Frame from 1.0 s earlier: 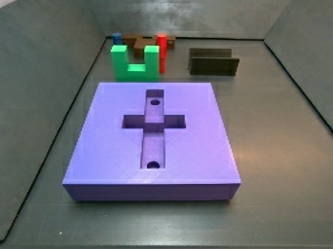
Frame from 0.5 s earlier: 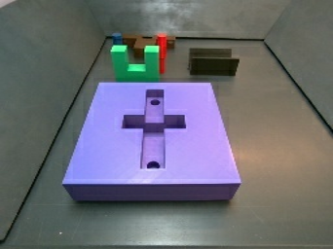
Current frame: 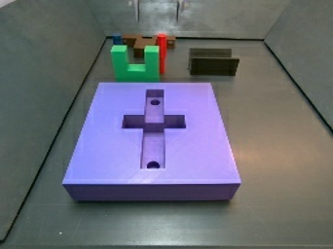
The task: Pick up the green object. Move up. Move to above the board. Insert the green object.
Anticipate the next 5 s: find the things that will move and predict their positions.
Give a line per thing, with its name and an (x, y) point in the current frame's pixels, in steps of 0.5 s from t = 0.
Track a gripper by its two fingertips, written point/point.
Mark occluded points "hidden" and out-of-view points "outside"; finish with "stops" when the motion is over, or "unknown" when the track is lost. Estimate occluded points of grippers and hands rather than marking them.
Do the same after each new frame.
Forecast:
green U-shaped block: (136, 68) (136, 68) (136, 68) (138, 67) (140, 64) (141, 61) (138, 54) (137, 36) hidden hidden hidden
gripper: (177, 20)/(139, 19) (176, 46)/(138, 45) (174, 56)/(137, 54) (165, 65)/(143, 63) (165, 62)/(149, 61) (166, 58)/(149, 58) (162, 60)/(146, 59) (162, 40)/(144, 39) outside outside outside

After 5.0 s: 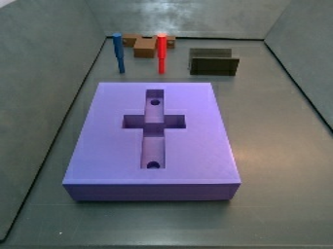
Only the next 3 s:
green U-shaped block: hidden hidden (139, 5) (155, 61) (156, 90) (155, 98) (153, 100)
gripper: outside outside outside (197, 62)/(170, 60) (195, 86)/(169, 85) (193, 92)/(168, 91) (188, 92)/(164, 92)

